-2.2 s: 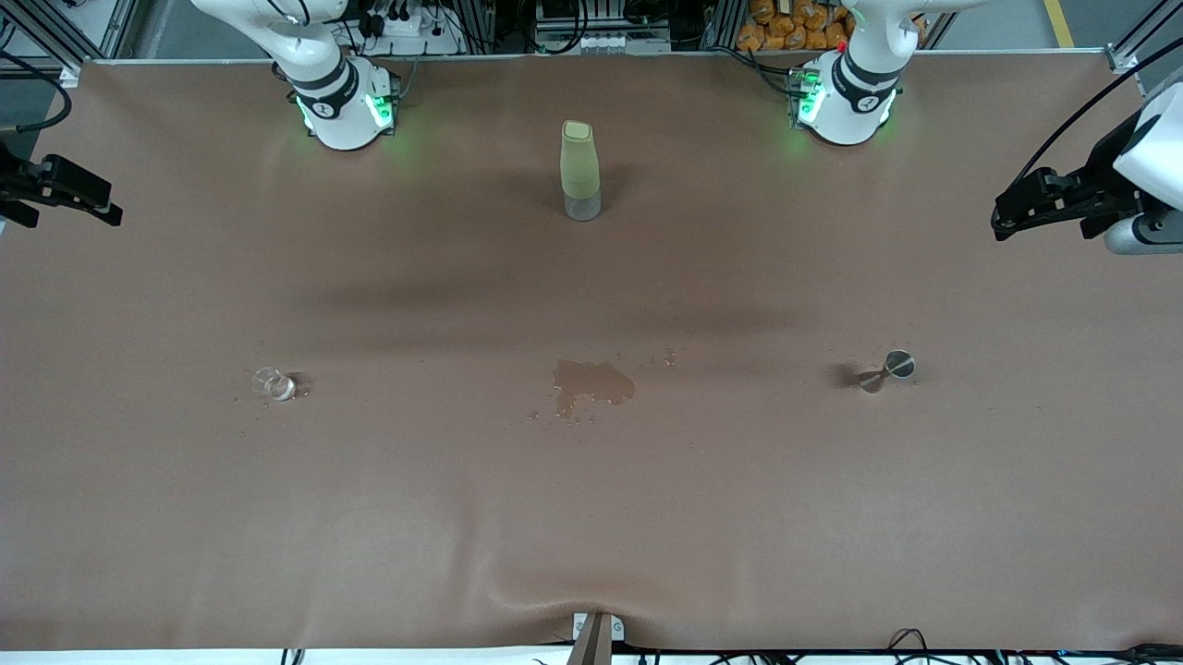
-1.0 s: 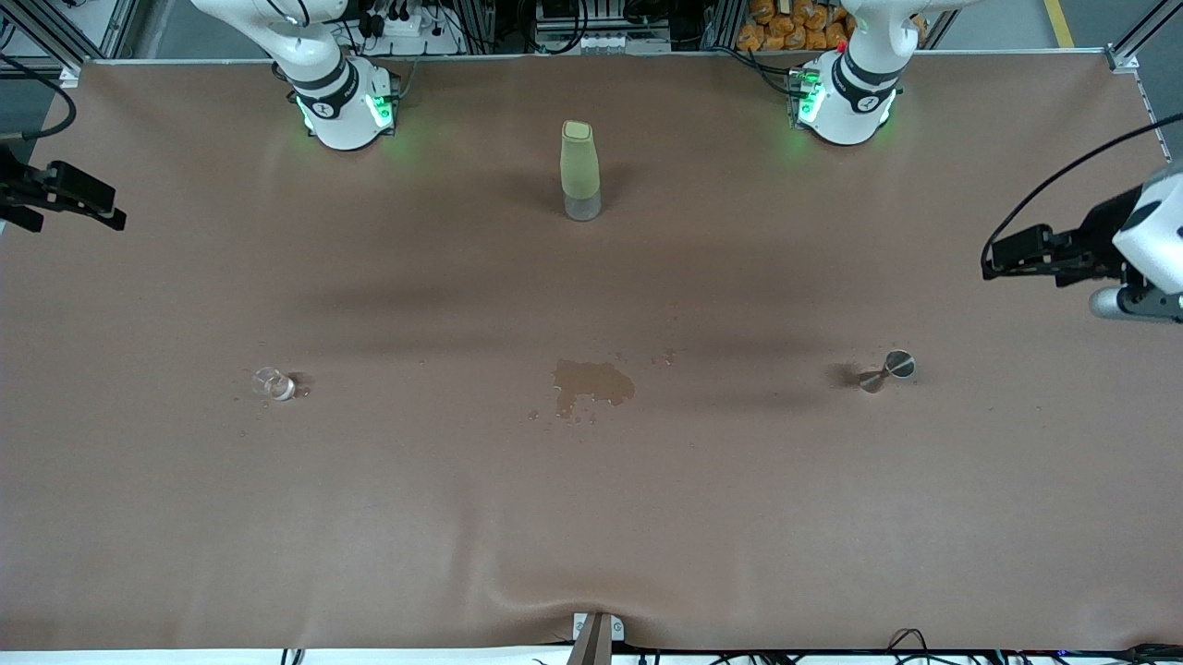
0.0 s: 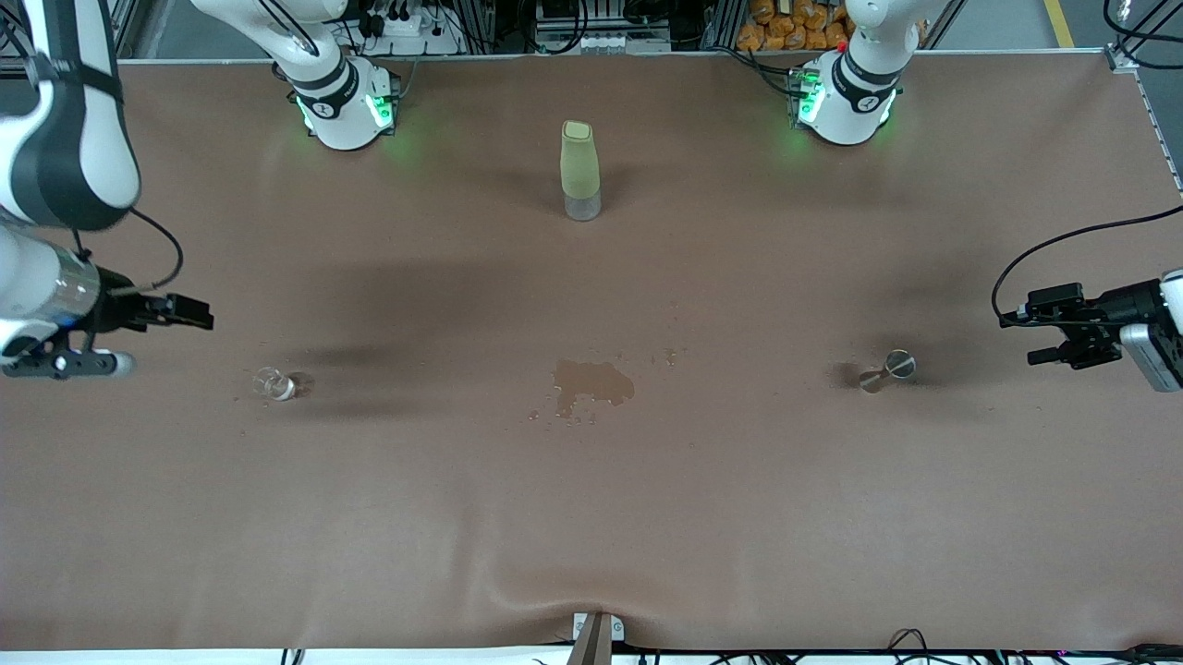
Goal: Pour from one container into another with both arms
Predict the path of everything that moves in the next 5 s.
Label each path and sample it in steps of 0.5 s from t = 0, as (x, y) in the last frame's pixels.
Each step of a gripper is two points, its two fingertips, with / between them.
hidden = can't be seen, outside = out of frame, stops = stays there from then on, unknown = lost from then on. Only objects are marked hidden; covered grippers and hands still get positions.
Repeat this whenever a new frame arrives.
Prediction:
robot's left gripper: (1001, 325)/(1028, 359) (970, 327)/(985, 374) (934, 318)/(939, 367) (924, 335)/(929, 383) (906, 345)/(911, 385) (892, 354)/(897, 389) (885, 356)/(890, 389) (878, 357)/(882, 389) (871, 359)/(874, 385) stops
robot's right gripper: (146, 324)/(207, 323) (170, 374)/(225, 369) (182, 396)/(233, 379) (195, 398)/(243, 376) (198, 401)/(235, 368) (215, 398)/(233, 349) (212, 395)/(224, 344) (230, 395)/(240, 346) (237, 399)/(249, 352) (259, 403)/(274, 357) (265, 411)/(279, 365)

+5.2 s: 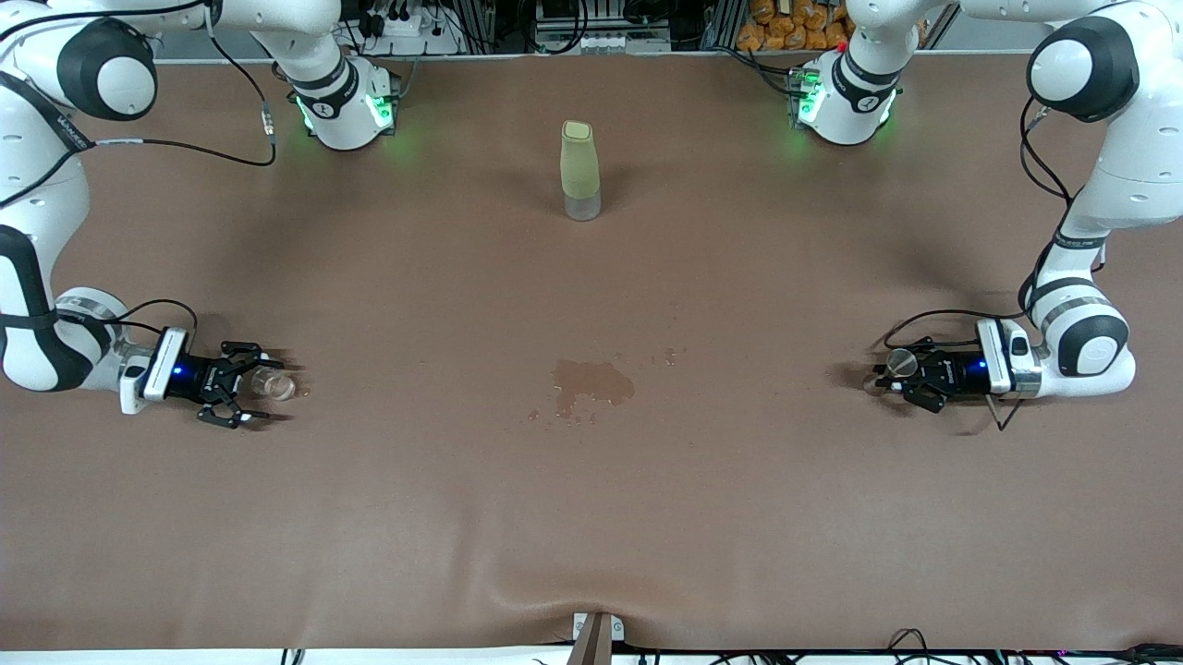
small clear glass: (275, 384) (275, 384) (275, 384) (275, 384) (275, 384) (275, 383) (275, 381) (290, 389) (332, 402) (384, 404) (443, 397)
metal jigger: (893, 371) (845, 378) (726, 375) (663, 379) (621, 378) (592, 375) (576, 373) (569, 372) stops
robot's left gripper: (875, 371)/(877, 383) (833, 381)/(832, 392) (730, 373)/(727, 385) (657, 382)/(655, 395) (594, 365)/(591, 378) (583, 370)/(581, 383) (571, 370)/(569, 383) (562, 376)/(562, 389) stops
robot's right gripper: (267, 414)/(281, 368) (280, 413)/(294, 368) (285, 414)/(299, 370) (291, 414)/(305, 369) (300, 404)/(308, 380) (304, 396)/(306, 389) (303, 392)/(305, 385) (320, 399)/(322, 391) (370, 409)/(371, 400) (430, 410)/(430, 400) (488, 399)/(487, 389)

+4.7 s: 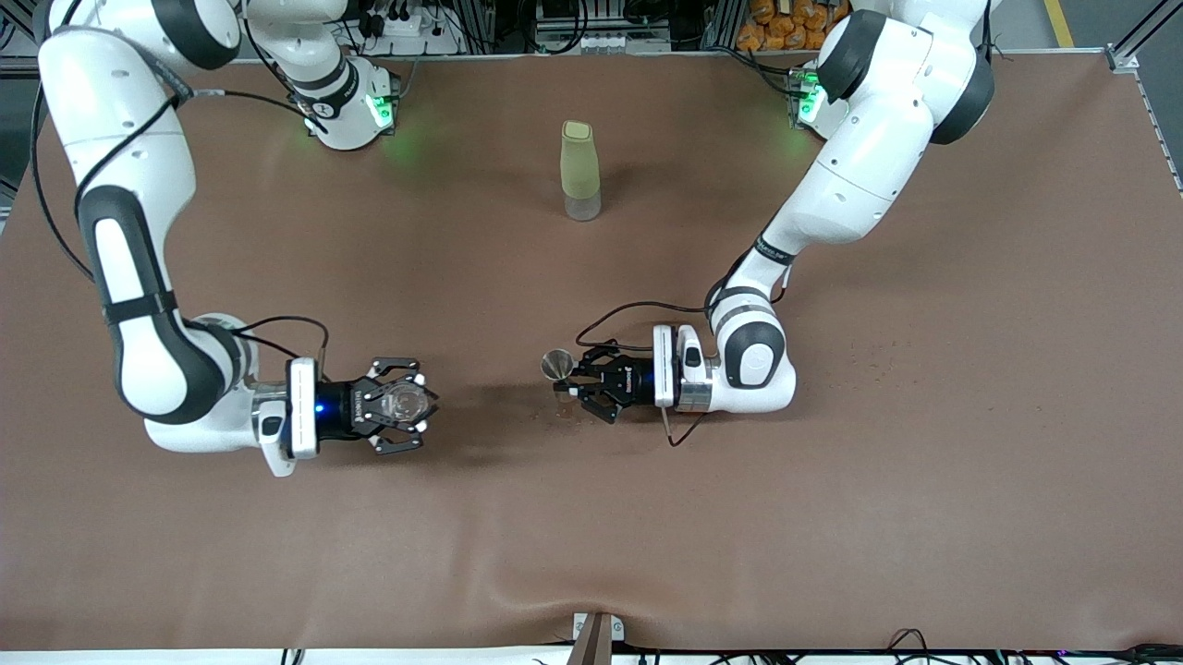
small clear glass: (407, 403) (468, 392) (505, 375) (536, 343) (551, 332) (559, 325) (572, 309) (578, 305) stops
robot's right gripper: (452, 406)/(452, 396) (512, 398)/(512, 388) (549, 382)/(549, 372) (578, 348)/(579, 338) (590, 340)/(591, 330) (599, 331)/(600, 321) (609, 315)/(610, 304) (621, 312)/(622, 302) (621, 312)/(622, 303) (625, 305)/(627, 296) (624, 303)/(625, 294)

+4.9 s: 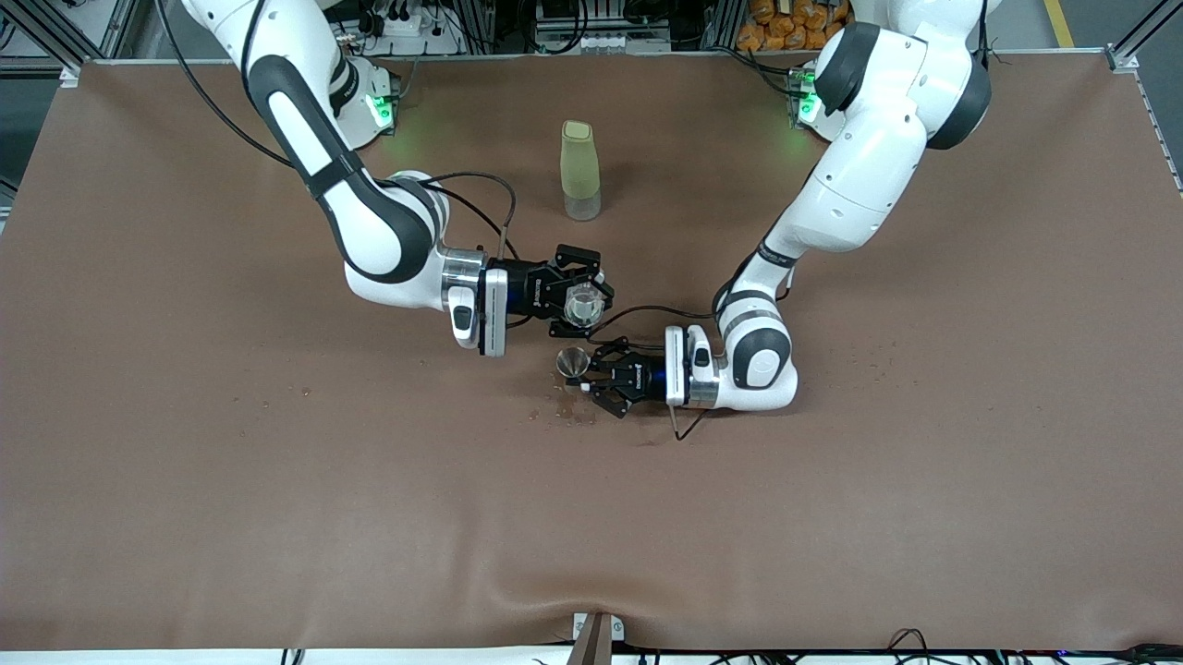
metal jigger: (573, 369) (577, 369) (581, 361) (585, 357) (586, 357) (586, 357) (588, 354) (592, 350) stops
robot's left gripper: (565, 368)/(564, 381) (569, 368)/(568, 381) (573, 357)/(572, 369) (580, 355)/(579, 367) (578, 354)/(577, 366) (578, 353)/(578, 366) (579, 352)/(578, 364) (585, 346)/(584, 358) stops
robot's right gripper: (625, 304)/(627, 295) (626, 296)/(627, 288) (626, 293)/(627, 286) (626, 289)/(628, 283) (628, 285)/(630, 278) (633, 279)/(634, 273) (634, 276)/(636, 271) stops

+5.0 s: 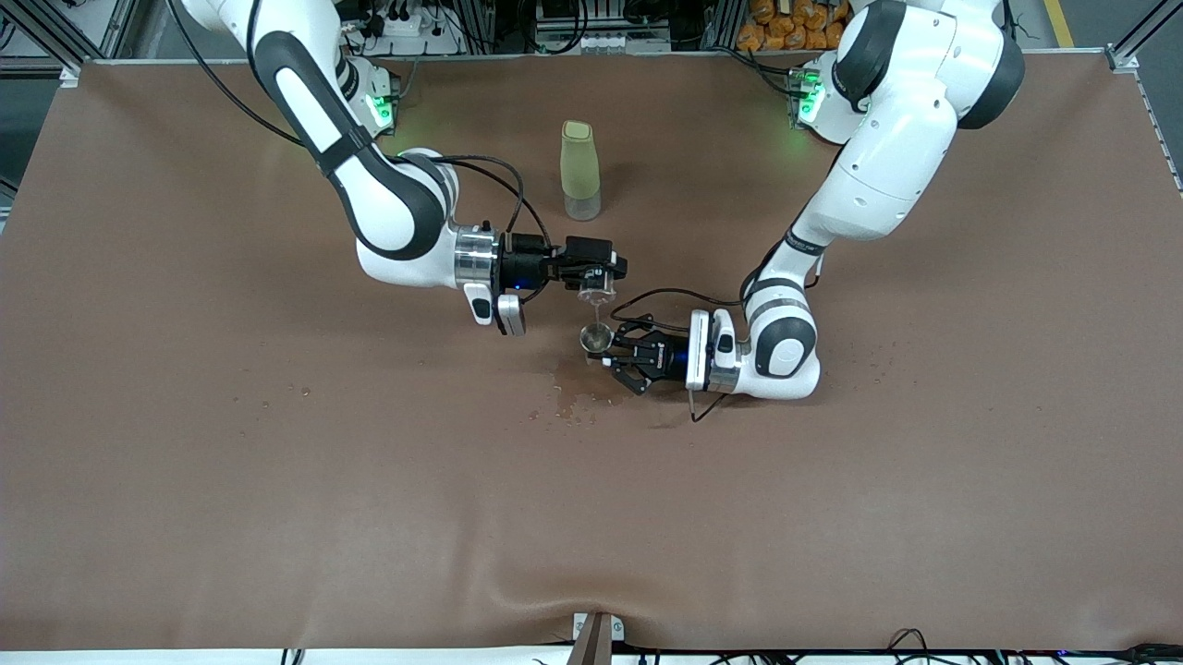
small clear glass: (597, 284) (597, 285) (597, 288) (594, 295) (590, 297) (547, 322) (465, 363) (358, 391) (270, 384) (270, 397) (270, 403)
metal jigger: (597, 345) (597, 345) (597, 345) (600, 347) (648, 362) (743, 360) (836, 356) (856, 355) (873, 358) stops
robot's left gripper: (588, 341)/(586, 353) (588, 341)/(586, 354) (588, 342)/(587, 354) (590, 343)/(589, 355) (639, 358)/(637, 371) (736, 357)/(733, 369) (827, 352)/(825, 364) (843, 354)/(843, 365) (862, 356)/(862, 367) (863, 351)/(863, 363) (865, 337)/(865, 369)
robot's right gripper: (638, 271)/(640, 268) (639, 272)/(640, 269) (640, 273)/(641, 271) (640, 281)/(640, 279) (635, 284)/(636, 281) (587, 312)/(589, 307) (508, 359)/(510, 353) (389, 388)/(390, 382) (304, 378)/(305, 371) (305, 401)/(306, 393) (298, 427)/(300, 419)

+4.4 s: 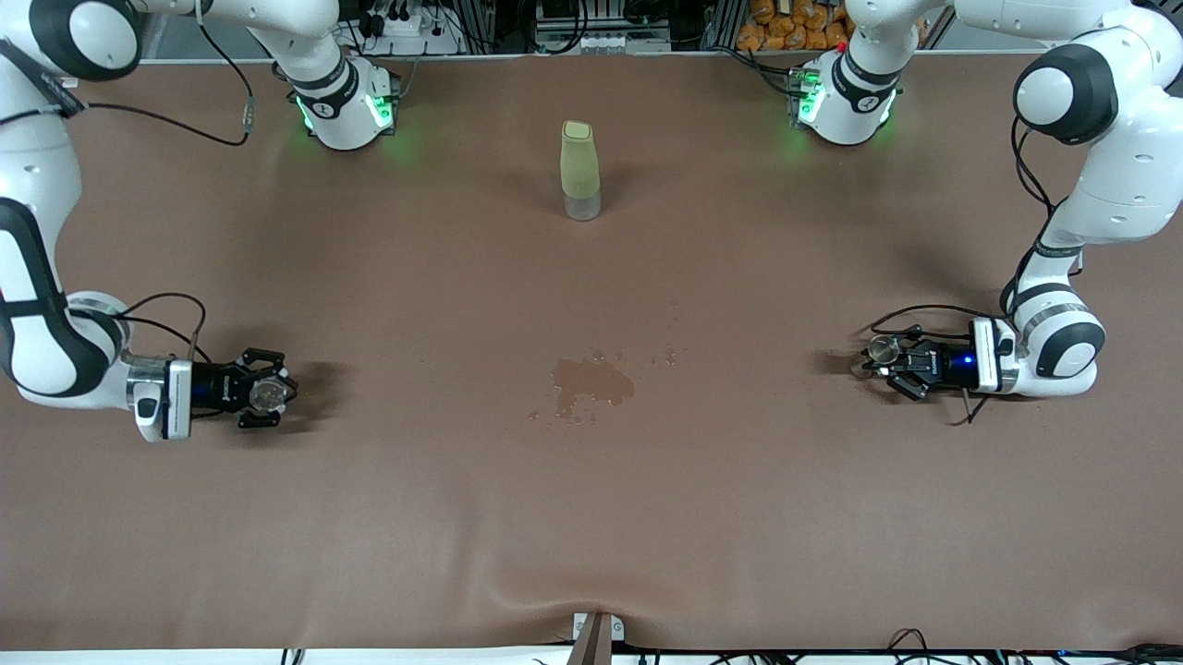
small clear glass: (270, 395) (270, 402) (270, 409) (269, 416) stops
robot's left gripper: (864, 353)/(864, 365) (864, 340)/(863, 366) (896, 330)/(895, 378) (967, 336)/(966, 387) (1031, 321)/(1039, 377) (956, 275)/(1005, 317) (943, 288)/(1008, 315) (997, 237)/(1073, 258) (1001, 206)/(1083, 208) (998, 200)/(1079, 200) (993, 201)/(1070, 197)
robot's right gripper: (305, 395)/(306, 388) (299, 423)/(301, 415) (299, 431)/(301, 422) (288, 445)/(299, 404) (268, 456)/(282, 408) (243, 458)/(257, 407) (224, 453)/(239, 399) (207, 431)/(233, 376) (155, 363)/(200, 314) (97, 296)/(160, 264) (61, 236)/(133, 237)

